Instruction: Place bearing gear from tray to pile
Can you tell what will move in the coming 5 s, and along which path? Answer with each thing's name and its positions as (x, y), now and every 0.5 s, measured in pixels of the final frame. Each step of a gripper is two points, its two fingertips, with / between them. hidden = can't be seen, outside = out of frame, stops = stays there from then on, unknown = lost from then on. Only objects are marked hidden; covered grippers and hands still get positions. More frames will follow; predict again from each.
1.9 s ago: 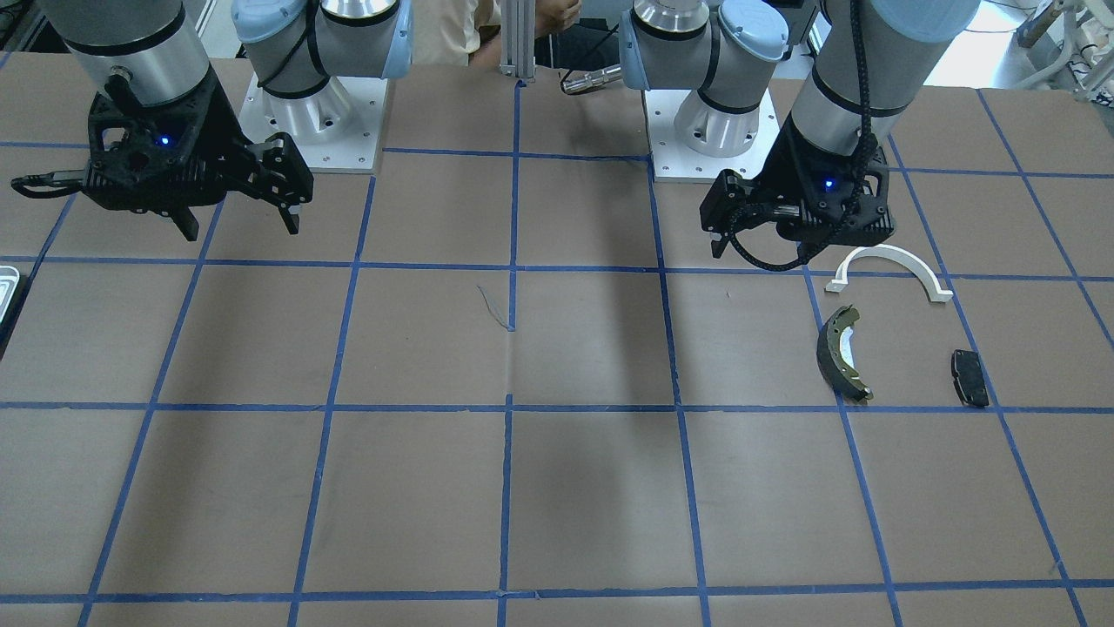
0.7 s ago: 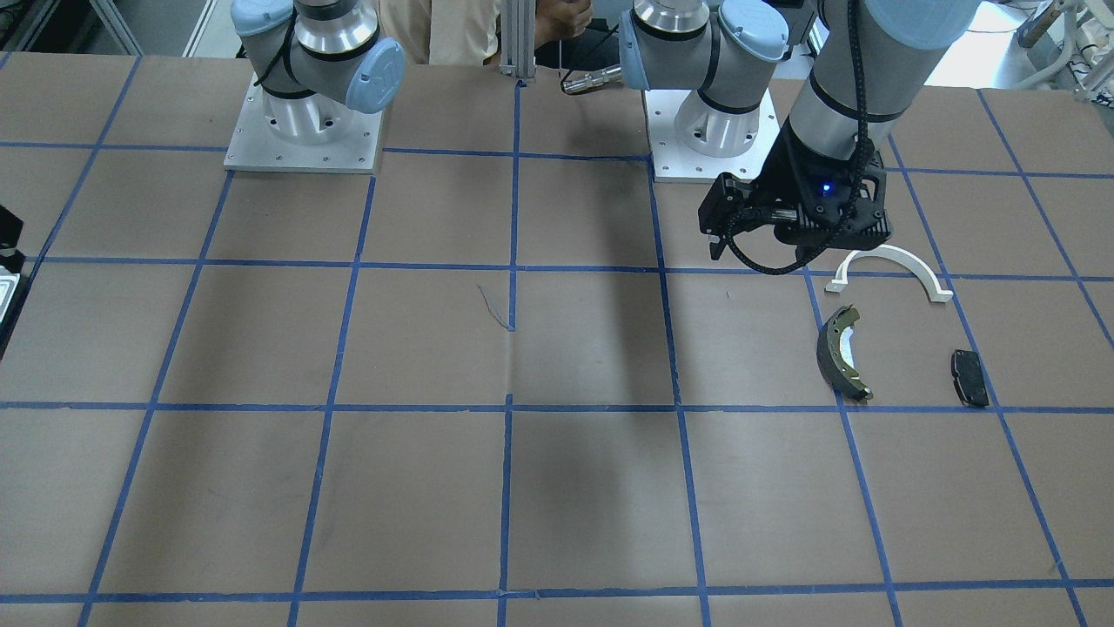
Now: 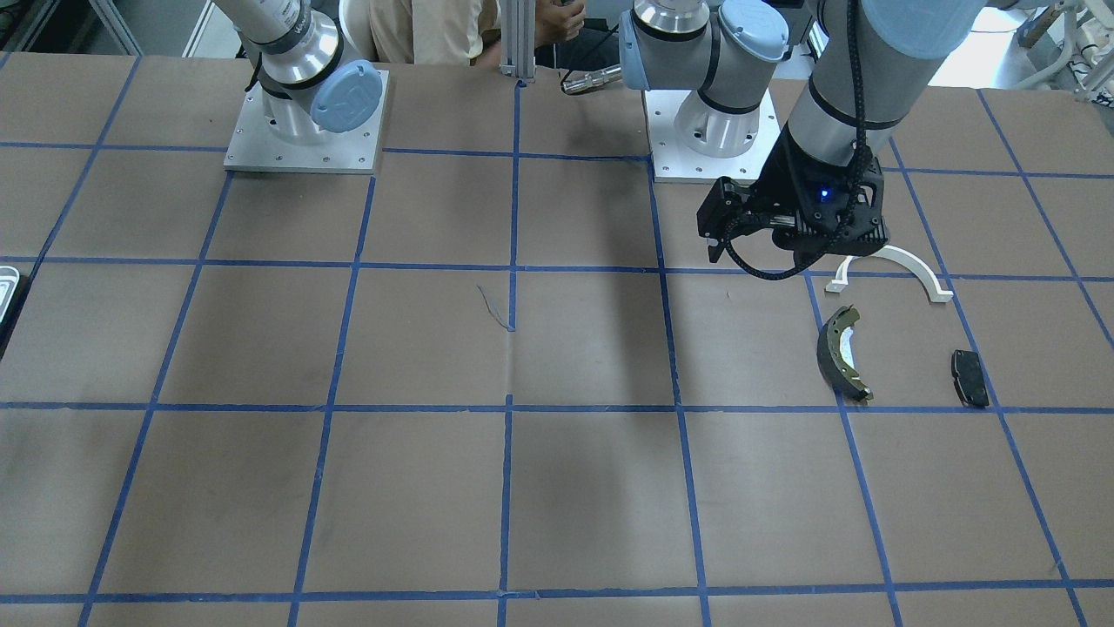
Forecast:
robot's right gripper: outside outside outside outside outside outside outside (89, 421)/(67, 426) (382, 403)/(363, 408) (538, 384)/(521, 387) (567, 377)/(545, 382)

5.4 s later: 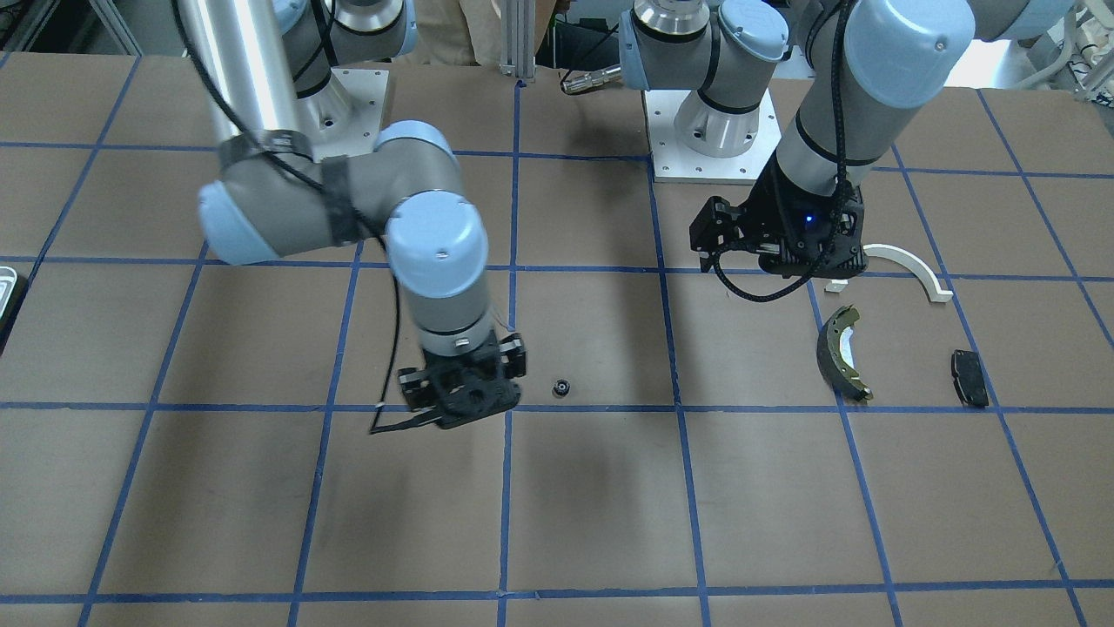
robot's left gripper: (778, 272)/(705, 267) (742, 312)/(671, 306) (657, 350)/(590, 345) (611, 376)/(548, 369) (598, 396)/(538, 389) (590, 396)/(544, 390) (580, 394)/(555, 390) (589, 402)/(573, 400) (703, 415)/(685, 412) (866, 393)/(848, 390) (913, 363)/(897, 361)
robot's right gripper: (502, 391)/(452, 407) (256, 402)/(177, 440) (43, 360)/outside outside outside outside outside outside outside outside outside

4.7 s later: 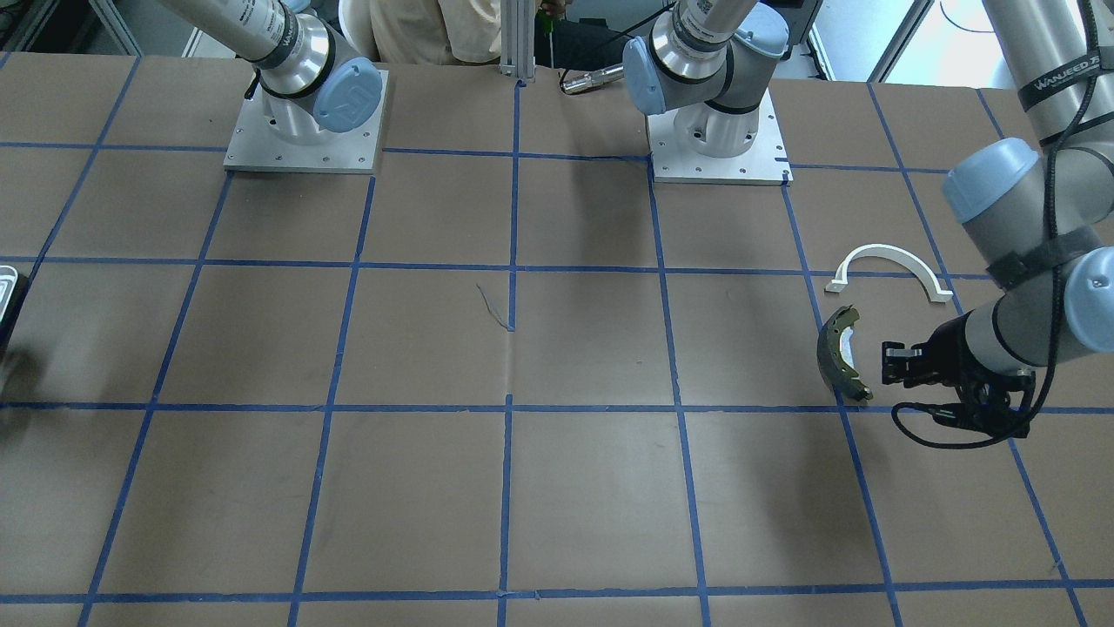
robot's left gripper: (897, 381)/(880, 378) (917, 358)/(903, 356) (911, 356)/(897, 354) (897, 353)/(883, 351) (887, 351)/(873, 349) (893, 352)/(871, 349) (917, 356)/(873, 350) (958, 354)/(905, 346) (949, 357)/(879, 345) (850, 363)/(780, 358) (753, 369)/(682, 365)
robot's right gripper: outside outside outside outside outside (151, 380)/(136, 395) (346, 379)/(332, 391) (482, 361)/(467, 369) (562, 359)/(546, 365) (529, 361)/(481, 370) (403, 349)/(322, 348)

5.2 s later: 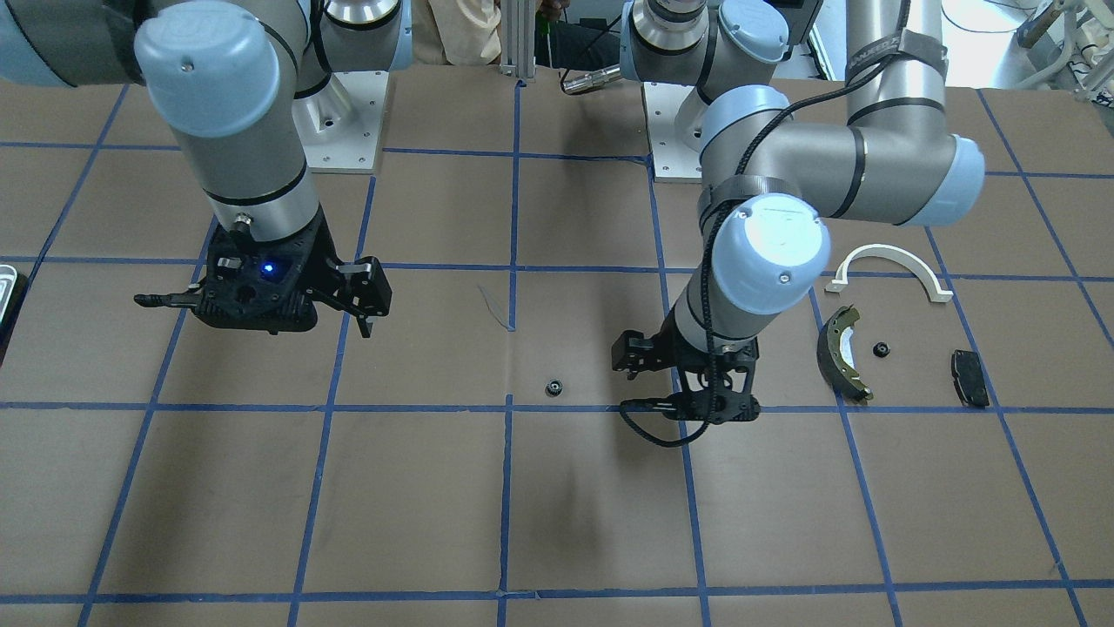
robot's left gripper: (704, 372)/(634, 371) (623, 391)/(556, 387) (591, 401)/(532, 396) (581, 397)/(537, 393) (577, 392)/(541, 388) (566, 392)/(552, 390) (589, 402)/(573, 401) (739, 421)/(721, 419) (905, 391)/(889, 389) (951, 347)/(937, 345) (940, 344)/(927, 342)
robot's right gripper: (368, 331)/(284, 328) (347, 294)/(259, 289) (329, 285)/(232, 280) (306, 276)/(208, 273) (293, 260)/(196, 255) (274, 255)/(177, 249) (258, 262)/(160, 253) (278, 241)/(181, 236) (277, 232)/(178, 228) stops

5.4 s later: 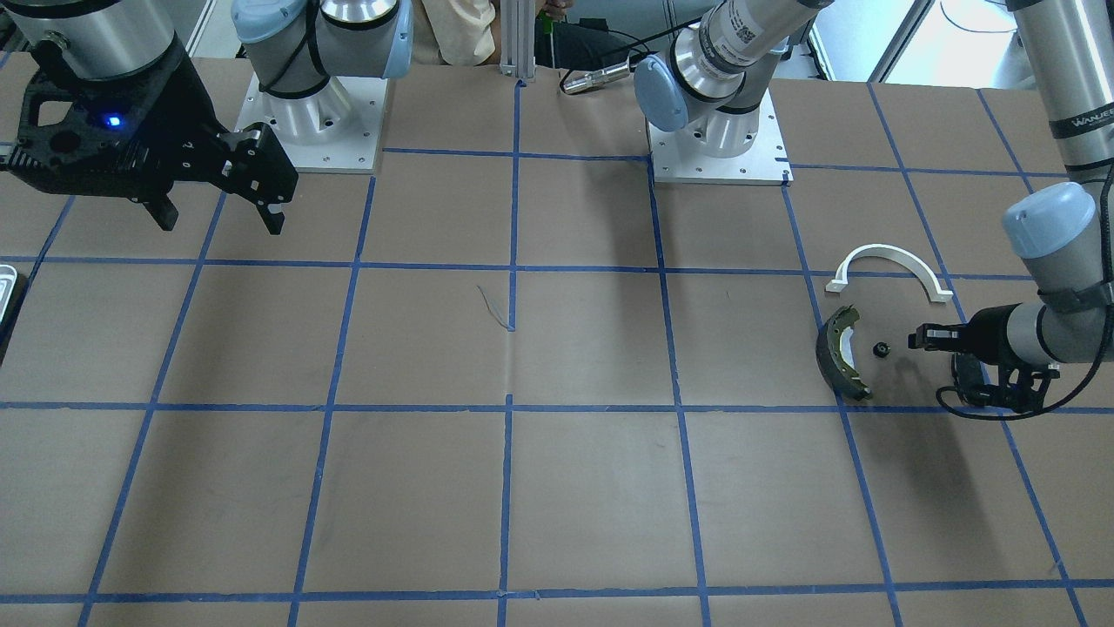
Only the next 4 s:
robot's left gripper: (922, 343)/(909, 342) (909, 345)/(896, 344) (907, 344)/(895, 343) (910, 345)/(893, 343) (939, 351)/(892, 345) (974, 365)/(906, 356) (952, 357)/(867, 347) (837, 335)/(748, 326) (781, 311)/(695, 301)

